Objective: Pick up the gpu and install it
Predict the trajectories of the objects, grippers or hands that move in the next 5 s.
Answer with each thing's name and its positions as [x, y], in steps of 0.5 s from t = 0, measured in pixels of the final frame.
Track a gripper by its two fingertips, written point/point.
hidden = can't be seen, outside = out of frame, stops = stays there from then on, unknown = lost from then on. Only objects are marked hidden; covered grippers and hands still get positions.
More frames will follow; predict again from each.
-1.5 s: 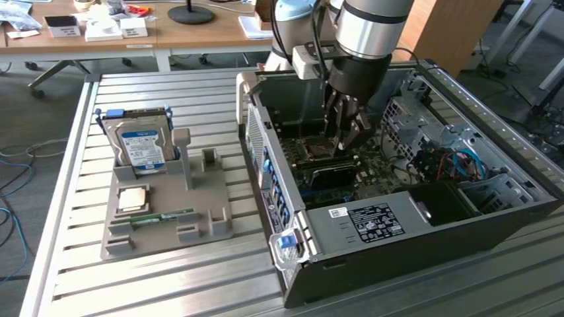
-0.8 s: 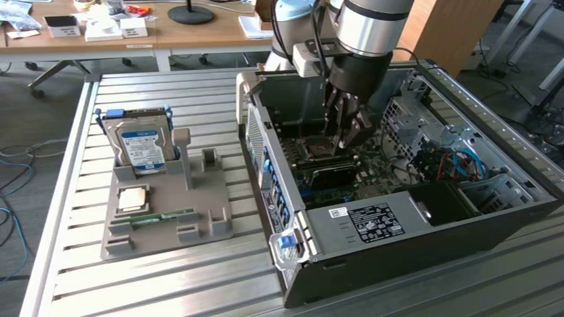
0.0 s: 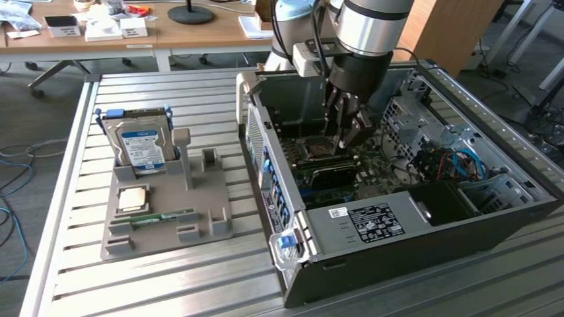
gripper: [329, 135]/[338, 153] [329, 135]/[338, 152] [331, 139]/[336, 149] [333, 143]/[334, 145] [333, 144]/[333, 144] [334, 144]/[334, 144] [334, 146]/[334, 146] [333, 149]/[333, 149] [332, 153]/[332, 153] [331, 156]/[331, 157] [330, 159]/[330, 160]

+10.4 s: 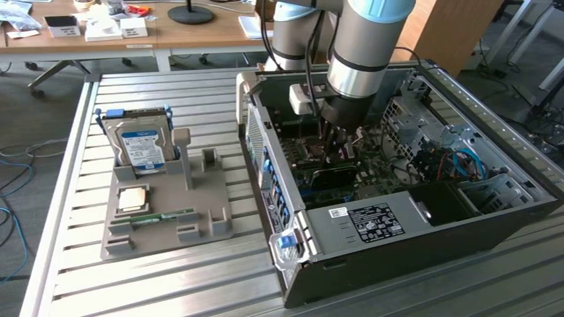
gripper: [326, 165]/[326, 165] [326, 165]/[326, 165] [326, 165]/[326, 166] [325, 166]/[325, 166] [325, 166]/[325, 166] [325, 166]/[325, 167] [325, 166]/[325, 166] [326, 163]/[326, 163] [327, 159]/[327, 160] [328, 156]/[329, 156] [330, 153]/[330, 153]

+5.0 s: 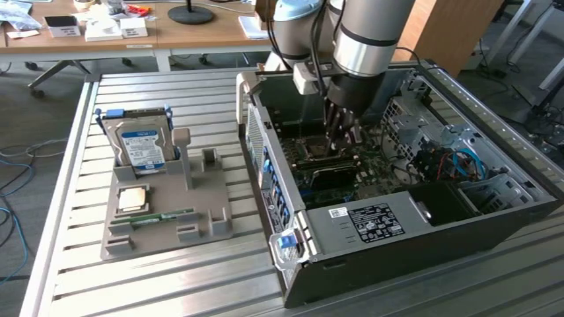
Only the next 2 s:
gripper: [330, 153]/[330, 153] [332, 148]/[332, 149] [334, 144]/[334, 144] [335, 140]/[335, 141] [336, 138]/[336, 138]

